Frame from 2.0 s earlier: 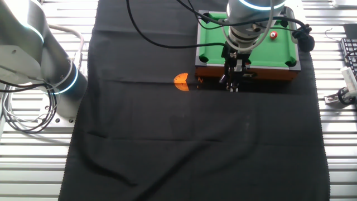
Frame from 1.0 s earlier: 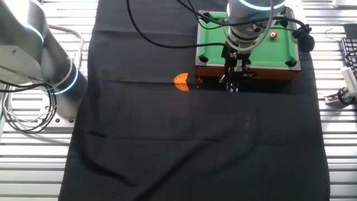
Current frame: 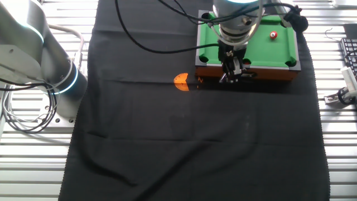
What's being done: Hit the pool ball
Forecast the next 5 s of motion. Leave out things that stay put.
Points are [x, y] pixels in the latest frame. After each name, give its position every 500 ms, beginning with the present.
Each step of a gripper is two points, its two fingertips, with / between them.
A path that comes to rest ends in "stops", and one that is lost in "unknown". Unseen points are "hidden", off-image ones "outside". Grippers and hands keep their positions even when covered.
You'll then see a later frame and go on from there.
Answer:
gripper: [226, 70]/[230, 81] [228, 75]/[228, 76] [228, 75]/[228, 75] [228, 73]/[228, 73] [228, 72]/[228, 72] [229, 72]/[229, 72] [228, 72]/[228, 72] [229, 73]/[229, 73] [230, 70]/[230, 70] [234, 63]/[234, 63] [236, 60]/[236, 60]

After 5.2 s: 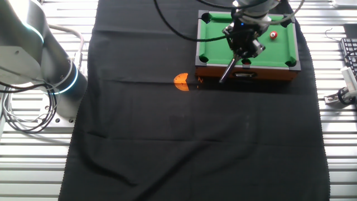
gripper: [238, 58]/[238, 58] [243, 51]/[243, 51] [241, 48]/[246, 51] [242, 47]/[247, 50] [239, 50]/[245, 53] [240, 50]/[245, 53] [239, 50]/[244, 53] [239, 51]/[244, 54] [237, 52]/[242, 55] stops

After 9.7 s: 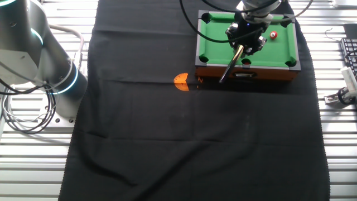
gripper: [238, 55]/[239, 55] [234, 52]/[244, 57] [237, 52]/[242, 55] [238, 50]/[243, 53] [238, 48]/[246, 53] stops

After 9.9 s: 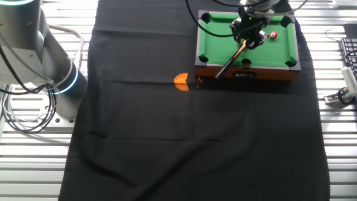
wooden pool cue with black handle: [244, 45] [244, 43] [243, 42] [242, 44] [239, 47] [237, 52] [234, 56] [234, 59] stops
gripper: [240, 48]/[244, 50] [240, 46]/[243, 48] [240, 44]/[243, 47] [238, 47]/[241, 49] [235, 48]/[238, 51] [233, 53]/[236, 55] [232, 58]/[235, 61] [230, 63]/[233, 65] stops

